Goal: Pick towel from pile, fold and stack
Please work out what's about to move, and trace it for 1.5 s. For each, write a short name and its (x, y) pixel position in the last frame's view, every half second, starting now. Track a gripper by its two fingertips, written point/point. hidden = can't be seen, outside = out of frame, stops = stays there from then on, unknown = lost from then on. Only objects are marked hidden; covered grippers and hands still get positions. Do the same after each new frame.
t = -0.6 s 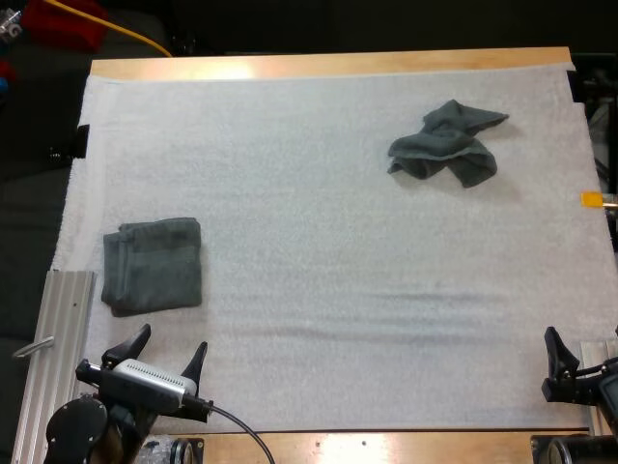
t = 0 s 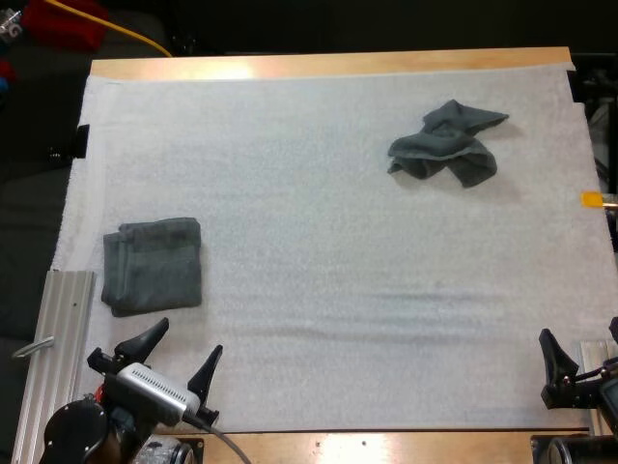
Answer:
robot's left gripper: (164, 334)/(212, 352) (201, 293)/(244, 326) (256, 285)/(291, 324) (254, 272)/(291, 309)
robot's right gripper: (545, 338)/(615, 319) (522, 306)/(585, 272) (503, 248)/(560, 222) (481, 196)/(534, 190)

